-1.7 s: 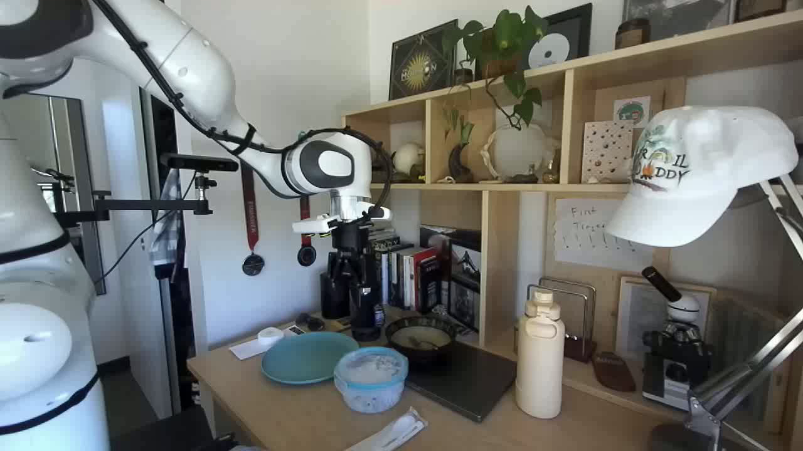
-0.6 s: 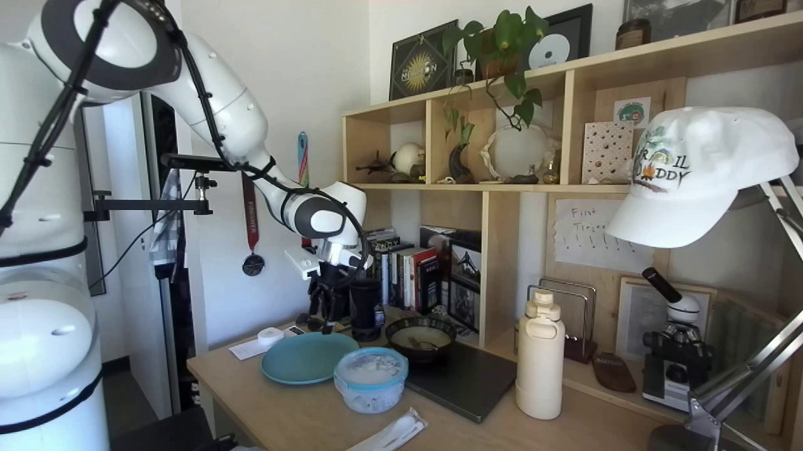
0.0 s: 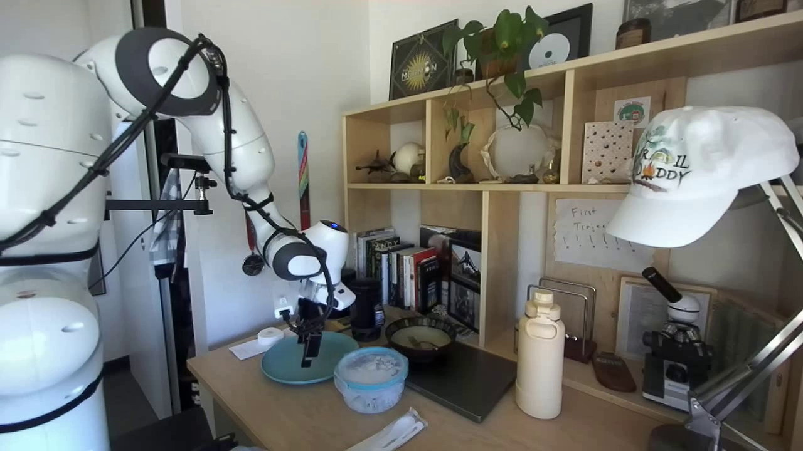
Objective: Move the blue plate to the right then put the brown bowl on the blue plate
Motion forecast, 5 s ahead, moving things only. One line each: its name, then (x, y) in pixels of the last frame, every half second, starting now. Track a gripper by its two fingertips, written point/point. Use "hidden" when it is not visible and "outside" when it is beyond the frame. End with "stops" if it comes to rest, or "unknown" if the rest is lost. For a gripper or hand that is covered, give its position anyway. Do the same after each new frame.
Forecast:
blue plate: (310, 357) (310, 357) (309, 356) (307, 353) (305, 352) (306, 351) (312, 346) (317, 337) (320, 326) (343, 313) (372, 315)
gripper: (307, 365)/(302, 343) (301, 386)/(299, 363) (297, 389)/(297, 374) (300, 381)/(300, 376) (301, 376)/(301, 375) (303, 375)/(303, 374) (310, 357)/(310, 355) (317, 333)/(317, 332) (315, 317)/(315, 317) (323, 304)/(323, 303) (338, 306)/(339, 305)

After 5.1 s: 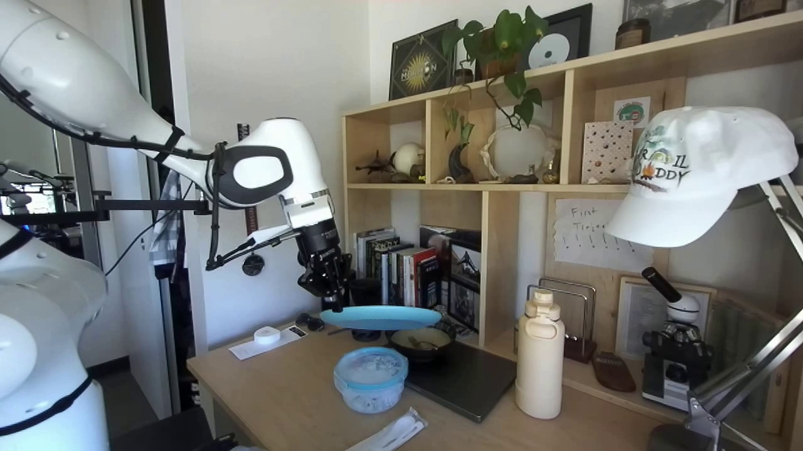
blue plate: (380, 318) (397, 345) (398, 350) (399, 352) (404, 355) (424, 373) (451, 405) (466, 437) (471, 448) stops
gripper: (340, 310)/(341, 309) (338, 326)/(340, 325) (336, 330)/(338, 329) (336, 330)/(338, 329) (337, 328)/(339, 327) (353, 339)/(356, 338) (383, 366)/(386, 365) (401, 409)/(404, 408) (411, 423)/(413, 423) (406, 419)/(408, 418) (400, 415)/(417, 411)

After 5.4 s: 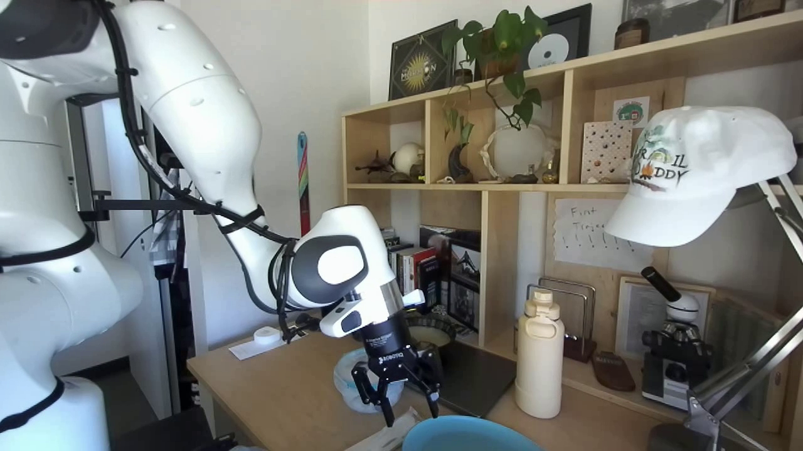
blue plate: (473, 450) (473, 450) (473, 450) (473, 450) (474, 450) (476, 450) (479, 450) (475, 450) (468, 450) (461, 450) (450, 448)
gripper: (395, 421)/(434, 412) (374, 425)/(428, 412) outside outside outside outside outside outside outside outside outside

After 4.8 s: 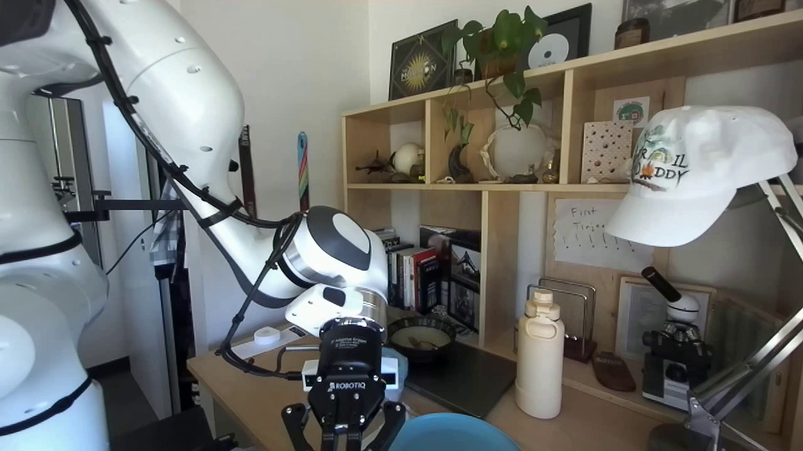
gripper: outside outside outside outside (345, 387)/(414, 352) (377, 343)/(423, 312) (365, 331)/(403, 304) (364, 327)/(402, 299) (361, 298)/(391, 272) (365, 276)/(381, 253) (380, 283)/(389, 262)

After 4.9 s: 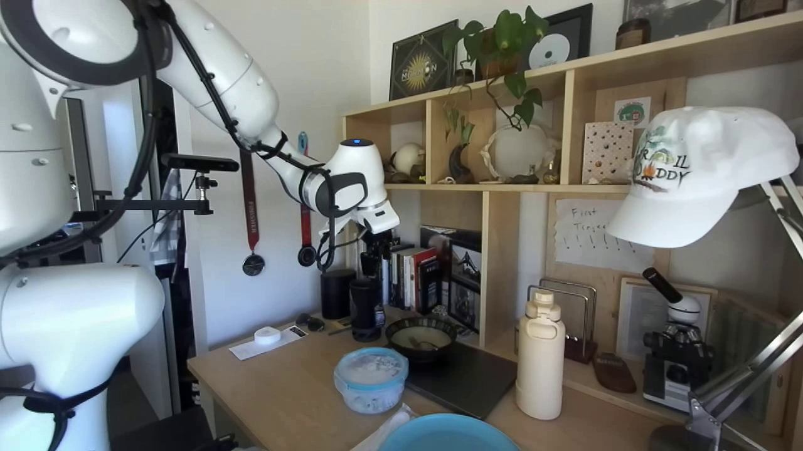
gripper: (377, 281)/(387, 259) (385, 290)/(392, 268) (387, 299)/(392, 277) (389, 300)/(394, 278) (403, 325)/(402, 302) (412, 352)/(406, 329) (427, 351)/(422, 332) (429, 351)/(427, 344) (430, 347)/(429, 343) (429, 338)/(429, 336) (426, 338)/(426, 337)

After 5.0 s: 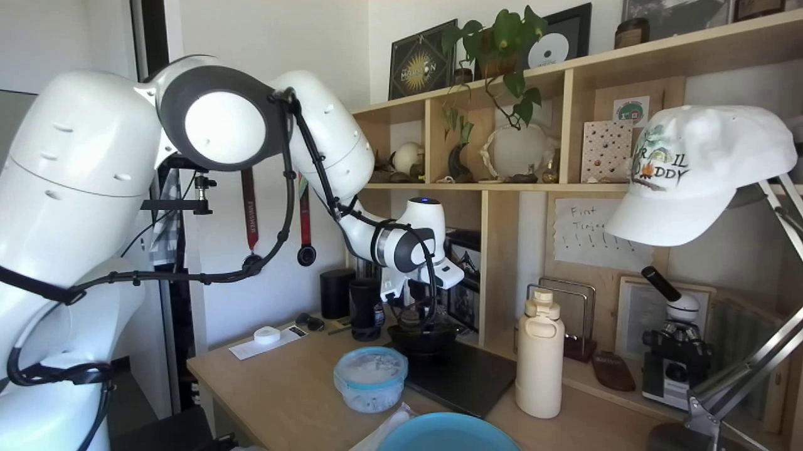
dark brown bowl: (423, 337) (430, 333) (440, 331) (438, 341) (442, 364) (446, 387) (456, 405) (460, 426) (451, 437) stops
gripper: (426, 338)/(426, 337) (428, 336)/(428, 334) (431, 337)/(431, 334) (416, 349)/(418, 347) (410, 365)/(412, 362) (403, 391)/(405, 389) (411, 406)/(414, 403) (409, 424)/(412, 422) (399, 438)/(402, 436) (379, 443)/(408, 426) (359, 410)/(396, 380)

